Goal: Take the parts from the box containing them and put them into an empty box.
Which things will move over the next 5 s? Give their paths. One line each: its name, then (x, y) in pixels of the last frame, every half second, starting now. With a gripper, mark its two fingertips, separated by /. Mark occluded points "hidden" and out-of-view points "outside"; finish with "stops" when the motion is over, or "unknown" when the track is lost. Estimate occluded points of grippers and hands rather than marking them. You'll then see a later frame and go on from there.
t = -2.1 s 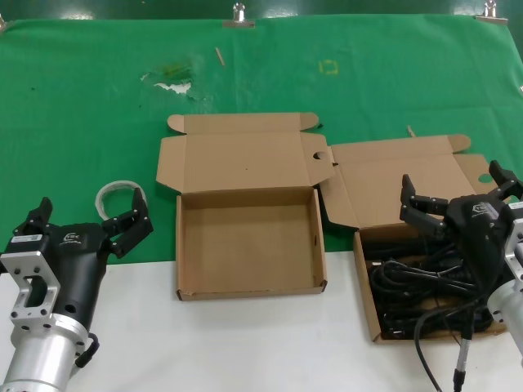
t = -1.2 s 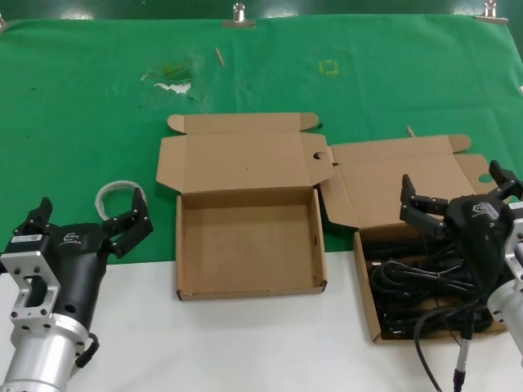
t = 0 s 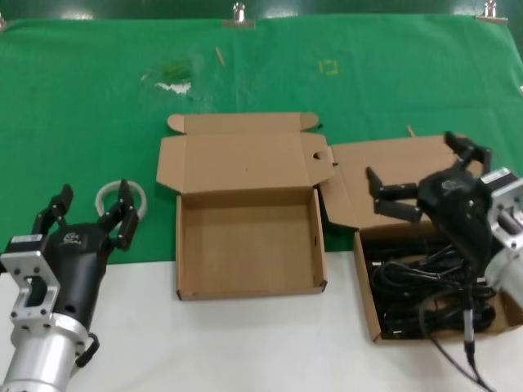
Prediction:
bundled black power cord: (433, 280) (433, 280) (433, 280) (433, 281) (433, 282) (434, 285) (435, 288) (435, 290) (437, 284) (402, 267) (357, 247)
robot's left gripper: (67, 188)/(123, 183) (82, 183)/(111, 181) (92, 181)/(101, 180) stops
robot's right gripper: (369, 170)/(444, 134) (347, 189)/(391, 114) (394, 262)/(388, 179) (447, 304)/(413, 227) (441, 327)/(402, 253) (427, 326)/(391, 255) (425, 321)/(394, 257) (415, 313)/(391, 263) (405, 299)/(394, 277) (410, 284)/(404, 273) (365, 239)/(361, 227)

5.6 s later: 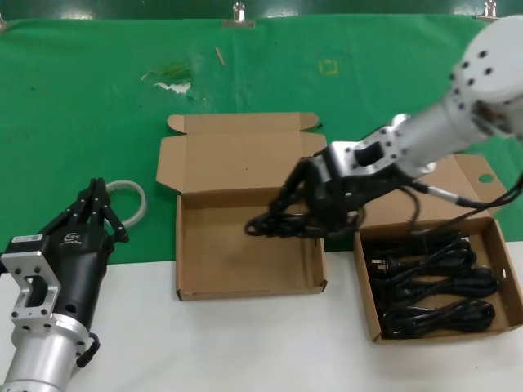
bundled black power cord: (304, 223) (286, 224) (268, 224) (253, 224) (250, 222) (247, 219) stops
robot's left gripper: (93, 181)/(100, 180) (93, 181)/(100, 180) (93, 181)/(100, 180) (93, 181)/(100, 180) (93, 181)/(100, 180) (93, 181)/(100, 180) (87, 182)/(106, 180) (75, 185)/(116, 181) (57, 193)/(131, 186) (50, 197)/(136, 189) (49, 198)/(137, 189)
robot's right gripper: (273, 233)/(268, 220) (215, 247)/(211, 235) (219, 240)/(215, 229) (225, 238)/(221, 227) (226, 241)/(221, 227) (230, 248)/(219, 219) (225, 266)/(208, 210) (184, 280)/(187, 207) (178, 259)/(211, 188) (225, 222)/(281, 170) (316, 193)/(388, 165)

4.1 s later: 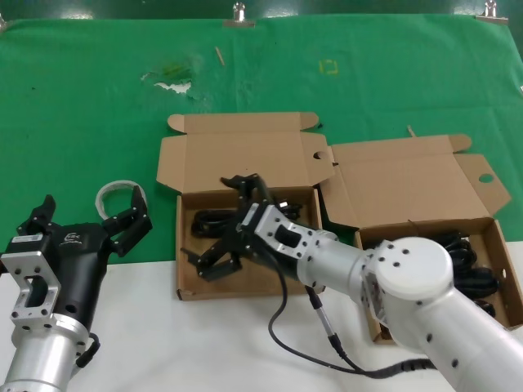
robot's right gripper: (183, 252)/(221, 184) (240, 216)/(300, 168) (338, 189)/(413, 165) (398, 180)/(481, 167) stops

